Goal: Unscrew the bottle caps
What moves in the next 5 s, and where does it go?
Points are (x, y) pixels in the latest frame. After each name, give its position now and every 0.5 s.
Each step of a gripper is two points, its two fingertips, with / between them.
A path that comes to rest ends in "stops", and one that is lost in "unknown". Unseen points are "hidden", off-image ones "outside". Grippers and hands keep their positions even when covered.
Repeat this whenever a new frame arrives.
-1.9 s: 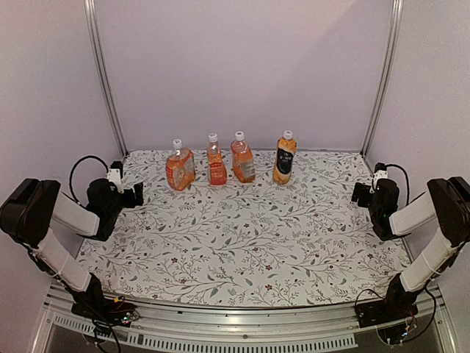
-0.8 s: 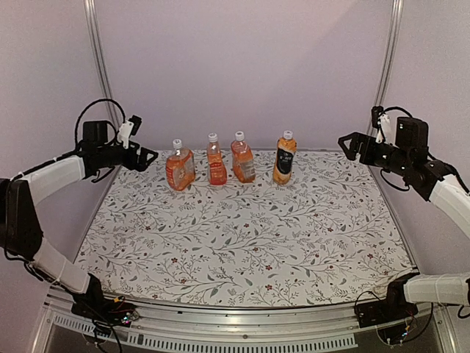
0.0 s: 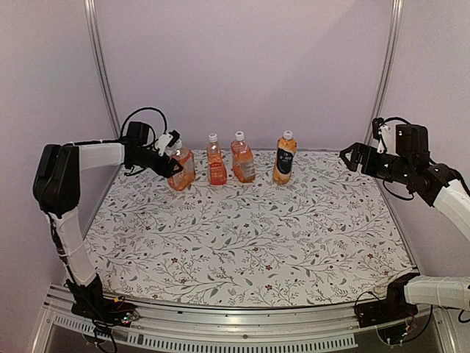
wide clear bottle with orange label: (180, 168) (175, 167) (162, 140) (193, 171) (217, 194) (213, 193) (213, 198) (212, 184) (211, 168) stops
white bottle cap: (177, 143) (178, 144) (161, 114) (188, 139) (218, 159) (206, 159) (207, 156) (216, 131) (220, 113) (232, 129) (241, 146)
robot's left gripper: (169, 160)/(182, 169) (174, 164)/(180, 168) (160, 145)/(165, 150) (186, 166)/(182, 177) (209, 195)/(205, 205) (205, 193)/(200, 206) (204, 197)/(199, 210) (190, 179)/(192, 217) (199, 170)/(201, 183) (190, 159)/(197, 173) (189, 163)/(194, 178)
robot's right gripper: (341, 154)/(363, 161) (341, 153)/(364, 161) (327, 150)/(349, 154) (246, 171)/(259, 146) (250, 197)/(259, 164) (245, 207)/(247, 172) (229, 195)/(228, 185) (232, 183)/(232, 174) (229, 164)/(231, 156) (240, 148)/(257, 136) (236, 150)/(245, 149)

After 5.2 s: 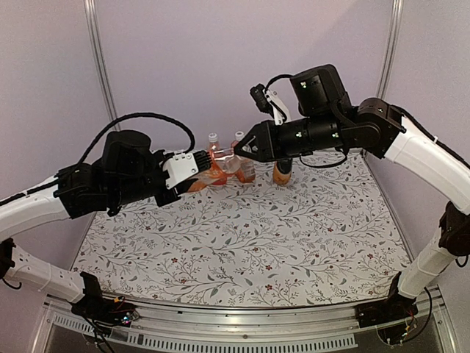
wide clear bottle with orange label: (209, 168) (206, 209) (208, 214) (208, 187) (209, 183) (208, 188) (205, 213) (210, 218) (211, 202) (209, 188) (209, 187)
white bottle cap: (243, 150) (244, 184) (249, 191) (248, 166) (248, 165) (247, 170) (247, 194) (255, 196) (252, 178) (248, 166) (248, 165)
robot's left gripper: (190, 164)/(195, 179) (193, 202)/(193, 218) (197, 209)/(195, 225) (193, 178)/(197, 194) (193, 175)/(197, 191) (193, 176)/(196, 191) (192, 211)/(190, 227) (197, 212)/(194, 228) (198, 189)/(200, 205) (196, 181)/(199, 196) (195, 178)/(199, 193)
robot's right gripper: (237, 151)/(244, 151) (241, 191)/(243, 182) (249, 212)/(244, 176) (241, 168)/(264, 154) (237, 158)/(251, 161) (241, 166)/(248, 168) (244, 208)/(246, 199) (250, 230)/(243, 186) (250, 173)/(270, 144) (240, 166)/(251, 165) (242, 172)/(251, 172)

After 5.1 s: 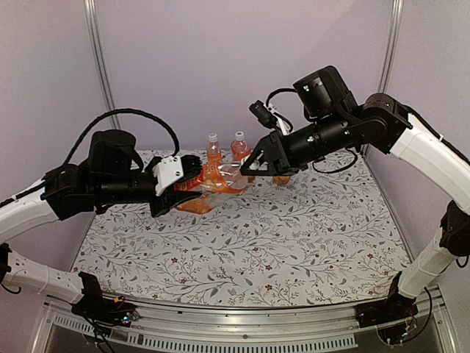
wide clear bottle with orange label: (209, 187) (210, 187) (209, 193) (211, 214) (214, 216) (213, 196) (211, 176) (211, 176) (211, 179) (210, 194) (205, 228)
white bottle cap: (248, 165) (249, 165) (248, 171) (256, 194) (258, 195) (255, 171) (249, 153) (248, 154) (249, 157) (253, 171) (274, 199)
robot's left gripper: (195, 178)/(199, 193) (195, 179)/(199, 194) (196, 183)/(199, 198) (199, 210)/(196, 226) (201, 211)/(199, 227) (199, 185)/(202, 200) (196, 171)/(200, 185) (196, 171)/(201, 186) (197, 173)/(201, 188) (198, 189)/(200, 204) (195, 221)/(192, 236)
robot's right gripper: (242, 171)/(251, 172) (248, 165)/(258, 165) (250, 169)/(253, 168) (260, 204)/(259, 196) (265, 210)/(260, 192) (269, 192)/(278, 151) (245, 158)/(264, 160) (241, 157)/(253, 159) (244, 156)/(255, 156) (247, 179)/(251, 177) (278, 202)/(279, 193)

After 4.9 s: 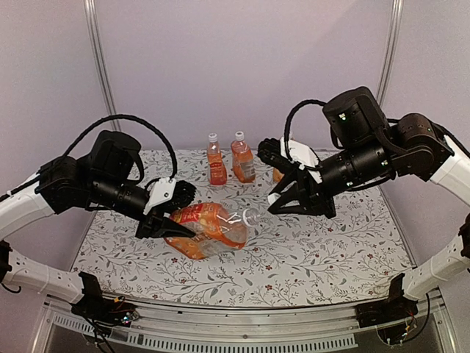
wide clear bottle with orange label: (206, 229) (199, 217) (176, 208) (159, 202) (162, 209) (164, 212) (190, 210) (255, 199) (321, 188) (345, 185) (345, 184)
white bottle cap: (274, 199) hidden hidden (322, 243) stops
robot's left gripper: (197, 219)/(194, 235) (185, 211)/(186, 224) (152, 199)/(158, 205) (147, 207)/(152, 214) (150, 210)/(150, 223) (155, 212)/(154, 226) (156, 213)/(155, 226) (146, 193)/(155, 213) (103, 191)/(121, 186) (92, 192)/(111, 184) (92, 192)/(111, 184)
robot's right gripper: (270, 207)/(271, 198) (318, 167)/(324, 164) (325, 229)/(331, 229) (307, 246)/(334, 245) (252, 173)/(268, 163) (167, 177)/(175, 155) (167, 184)/(168, 180) (200, 179)/(205, 175) (347, 160)/(354, 161) (346, 159)/(352, 159) (339, 158)/(359, 161)

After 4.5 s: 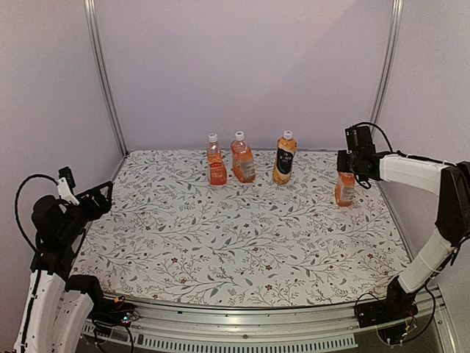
orange bottle with black label: (284, 159) (284, 159) (284, 159) (284, 159) (284, 159) (284, 156) (281, 141) (240, 149) (200, 157) (190, 163) (195, 165)
robot's left gripper: (92, 192)/(111, 183) (92, 192)/(111, 184) (92, 192)/(112, 184) (95, 194)/(114, 185) (95, 194)/(114, 186) (96, 194)/(115, 187) (104, 175)/(124, 179) (172, 161)/(179, 192) (189, 170)/(193, 186) (181, 164)/(186, 178) (178, 158)/(183, 172)
robot's right gripper: (346, 159)/(352, 160) (339, 158)/(359, 161) (338, 153)/(365, 155) (308, 111)/(331, 112) (276, 135)/(295, 132) (284, 137)/(290, 136) (283, 122)/(289, 120) (215, 127)/(220, 122) (206, 133)/(211, 128) (211, 141)/(230, 134) (223, 144)/(235, 145)

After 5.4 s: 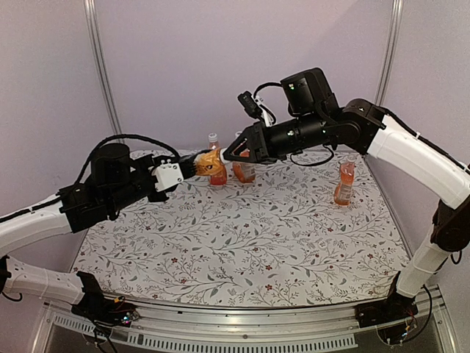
orange bottle with black label: (195, 165) (195, 169) (193, 205) (193, 203) (188, 172) (188, 169) (189, 174) (192, 218) (190, 206) (194, 182) (193, 180)
robot's left gripper: (178, 159)/(183, 172) (181, 166)/(186, 180) (188, 214)/(186, 228) (189, 212)/(187, 226) (179, 175)/(184, 188) (176, 169)/(182, 182) (179, 174)/(184, 187) (190, 225)/(188, 239) (191, 212)/(190, 226) (182, 183)/(186, 195) (180, 178)/(185, 191)
robot's right gripper: (227, 155)/(233, 156) (227, 160)/(232, 160) (229, 191)/(228, 181) (231, 209)/(225, 174) (223, 150)/(243, 135) (212, 153)/(222, 154) (214, 160)/(220, 160) (221, 211)/(219, 198) (229, 231)/(224, 181) (229, 156)/(254, 142) (216, 166)/(226, 165)

